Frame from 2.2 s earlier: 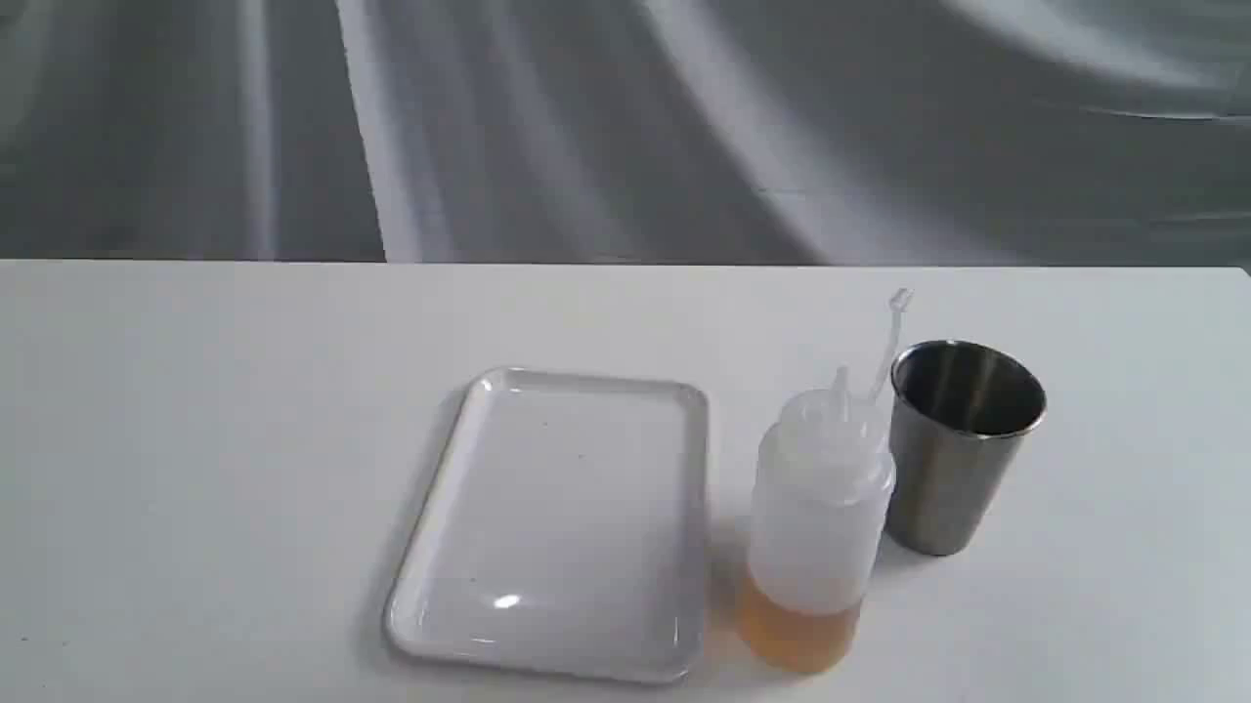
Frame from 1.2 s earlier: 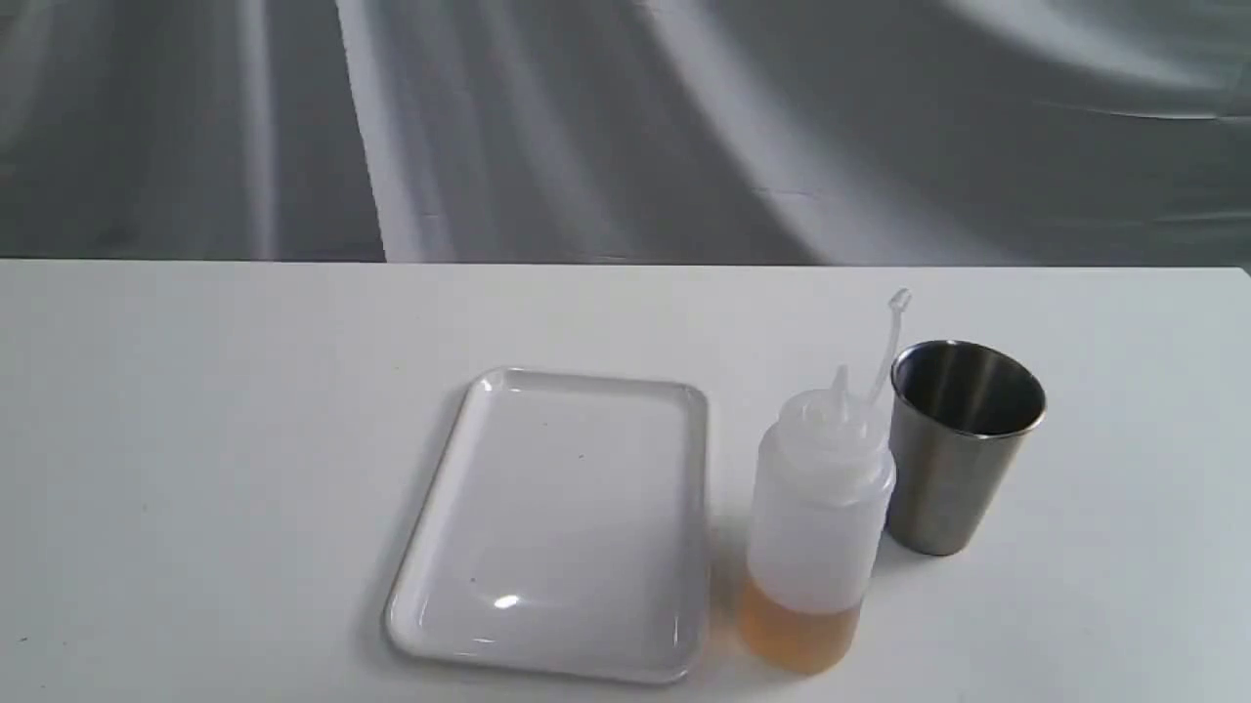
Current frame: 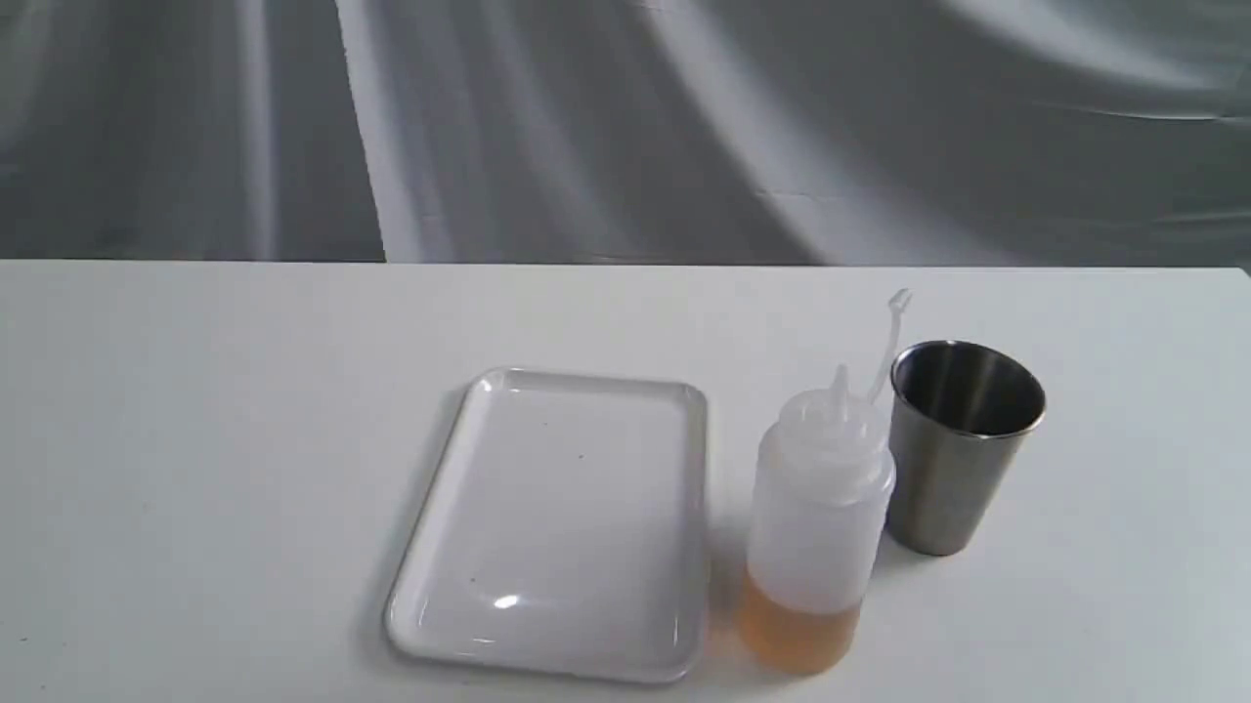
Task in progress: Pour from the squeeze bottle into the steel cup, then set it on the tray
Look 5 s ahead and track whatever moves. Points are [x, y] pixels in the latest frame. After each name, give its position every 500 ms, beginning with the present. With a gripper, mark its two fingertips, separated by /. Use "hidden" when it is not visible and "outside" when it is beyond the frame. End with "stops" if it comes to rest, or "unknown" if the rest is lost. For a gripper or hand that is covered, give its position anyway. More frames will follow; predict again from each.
robot's right gripper: outside outside outside outside outside outside outside [1210, 106]/[1210, 106] [1099, 212]/[1099, 212] [937, 345]/[937, 345] [902, 507]/[984, 452]

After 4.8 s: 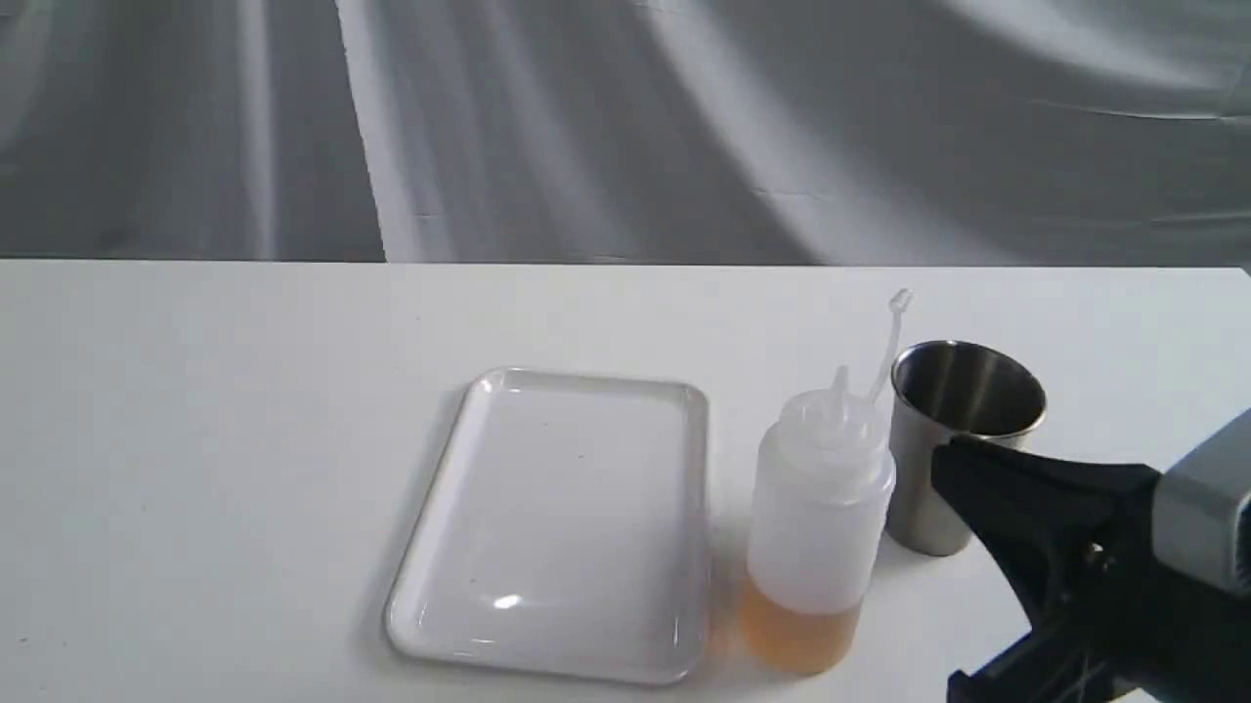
robot's right gripper: [946, 460]/[951, 457] [847, 548]/[1023, 422] [794, 596]/[956, 497] [768, 624]/[921, 530] [753, 632]/[901, 538] [743, 611]/[890, 528] [741, 604]/[886, 516] [728, 582]/[869, 490] [715, 582]/[853, 491] [693, 542]/[833, 459] [697, 547]/[834, 467]

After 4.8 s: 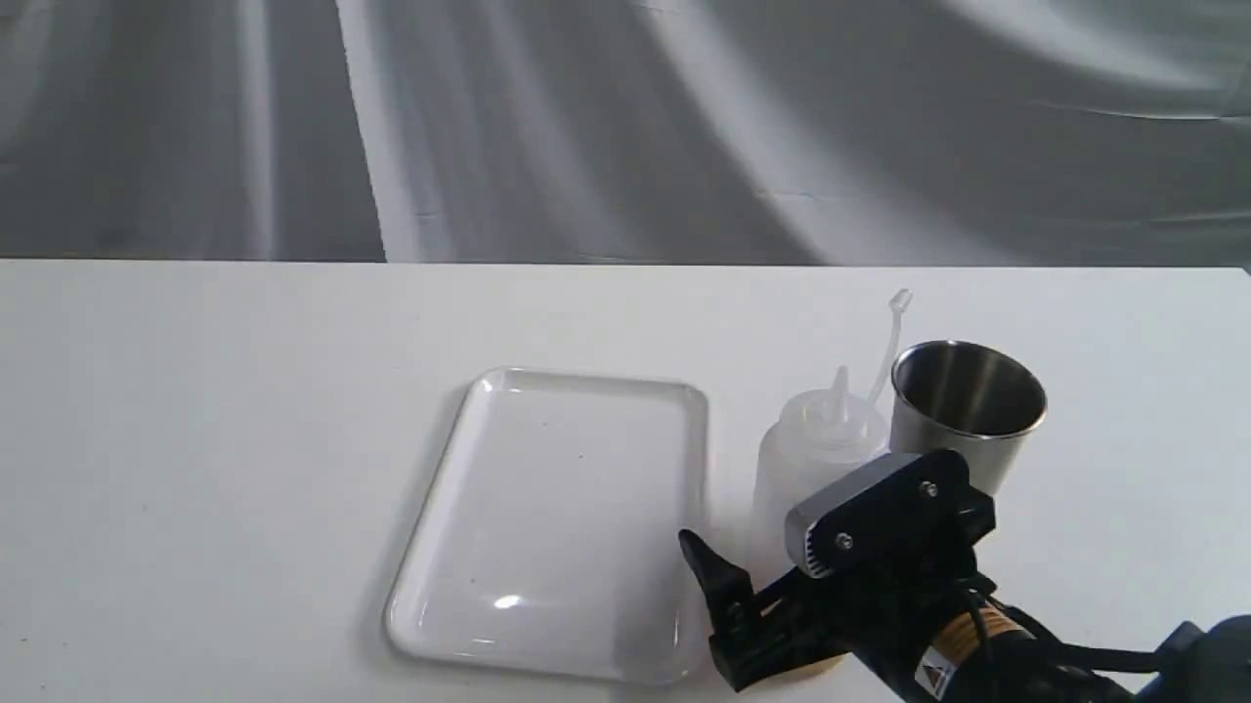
translucent squeeze bottle with amber liquid: [815, 527] [796, 531] [796, 531] [853, 434] [925, 311] [1021, 235] [1068, 190] [1049, 135] [1131, 163] [1197, 220] [1243, 250]
robot's right gripper: [694, 542]/[835, 460] [722, 532]/[817, 479] [722, 531]/[816, 478] [731, 433]/[835, 381] [778, 302]/[901, 242] [902, 226]/[1052, 153] [954, 248]/[1108, 160] [898, 39]/outside [1065, 133]/[1229, 52] [1070, 241]/[1212, 165] [1151, 256]/outside

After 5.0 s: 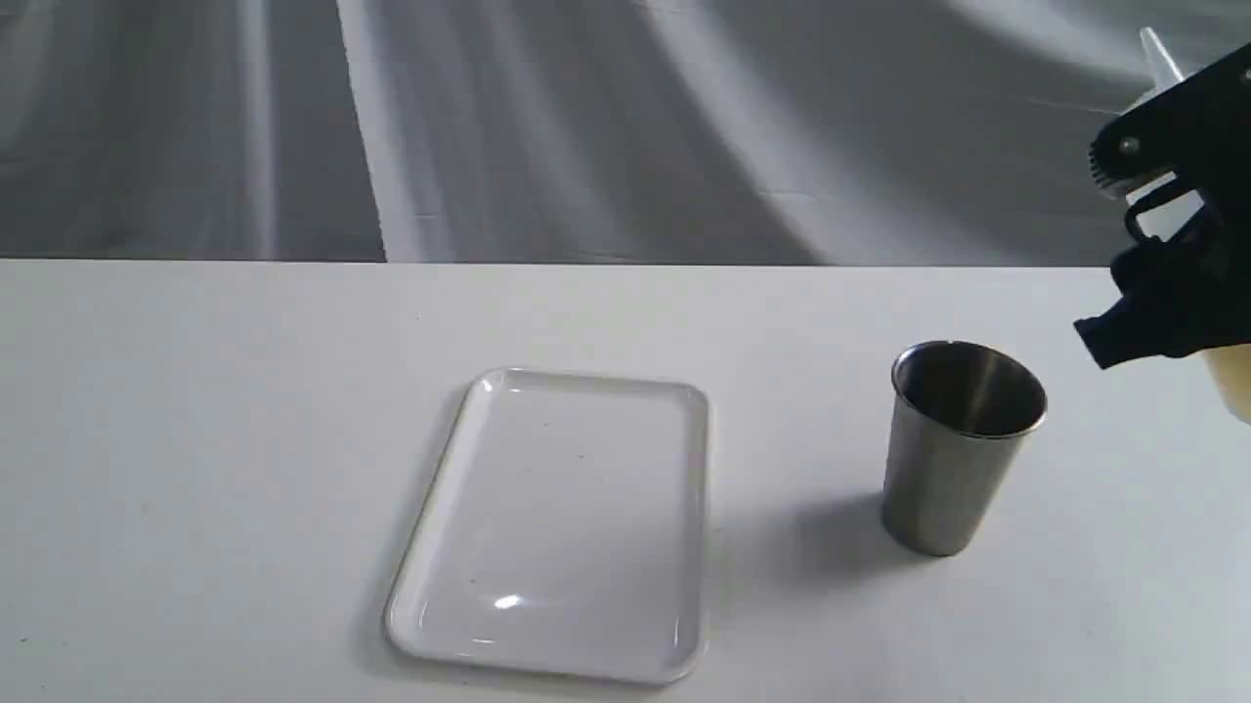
translucent squeeze bottle with amber liquid: [1243, 250] [1249, 254] [1229, 286] [1214, 306] [1208, 301] [1199, 287] [1196, 287] [1194, 290] [1193, 289] [1194, 285] [1211, 287]
robot's right gripper: [1151, 256]/outside [1193, 275]/outside [1187, 345]/outside [1210, 358]/outside [1231, 364]/outside [1238, 325]/[1242, 208] [1248, 319]/[1230, 203] outside/[1223, 204] outside/[1222, 204] [1241, 319]/[1231, 202] [1190, 321]/[1235, 209]

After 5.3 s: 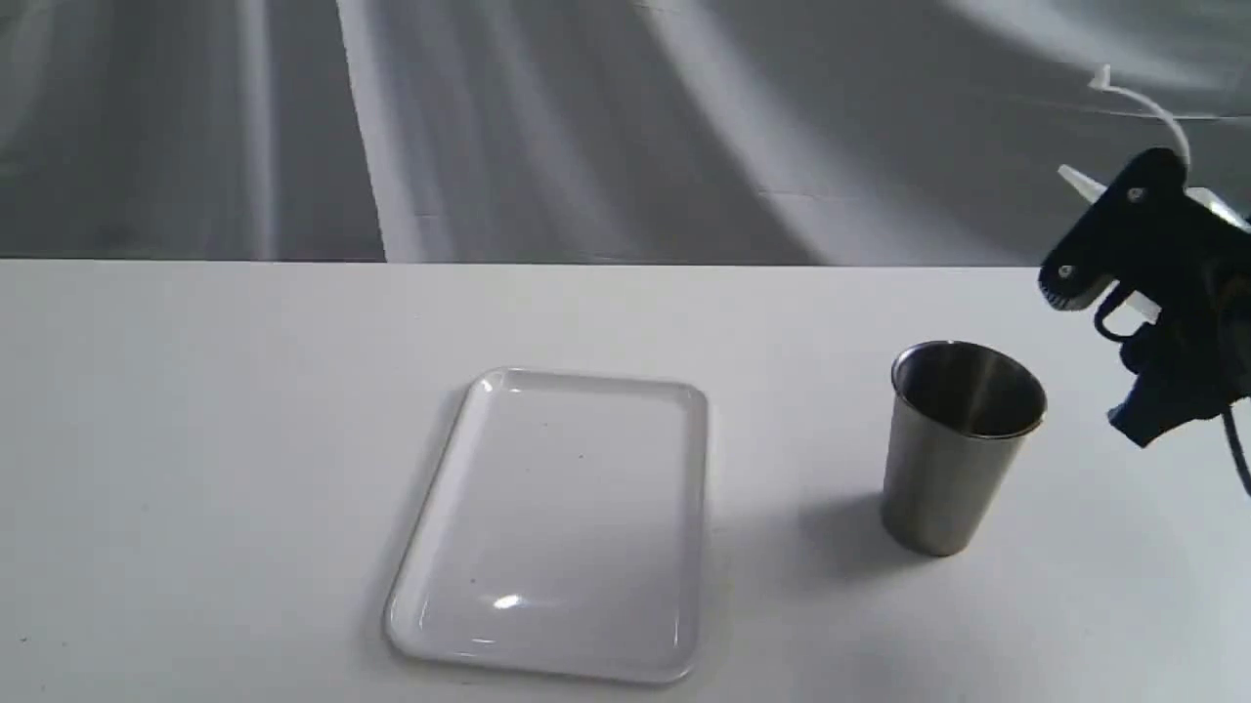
translucent squeeze bottle with amber liquid: [1224, 289] [1241, 216] [1207, 159] [1098, 127] [973, 148] [826, 250] [691, 321] [617, 314] [572, 372] [565, 403] [566, 420]
robot's right gripper: [1184, 326]/outside [1136, 227]/outside [1140, 81]/outside [972, 30]/outside [871, 135]/[989, 47] [659, 334]/[753, 234] [591, 370]/[681, 285] [535, 328]/[620, 255] [493, 393]/[568, 325] [498, 433]/[572, 370] [498, 449]/[572, 390]

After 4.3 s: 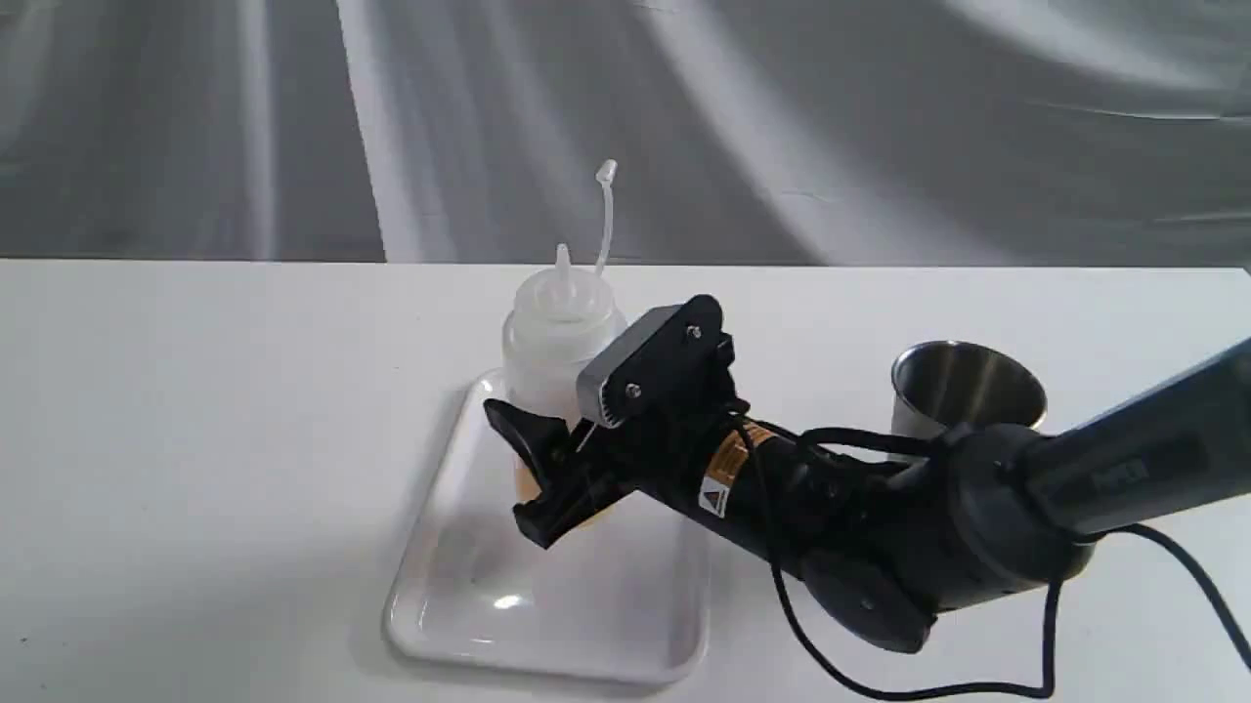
translucent squeeze bottle with amber liquid: [565, 396] [566, 413] [567, 431] stops
robot's right gripper: [496, 412]/[571, 348] [499, 449]/[572, 388] [498, 448]/[572, 389] [498, 448]/[572, 389] [498, 449]/[571, 388] [497, 450]/[573, 388] [479, 459]/[585, 372] [479, 460]/[585, 372] [482, 473]/[596, 379] [504, 500]/[619, 400] [541, 514]/[665, 401]

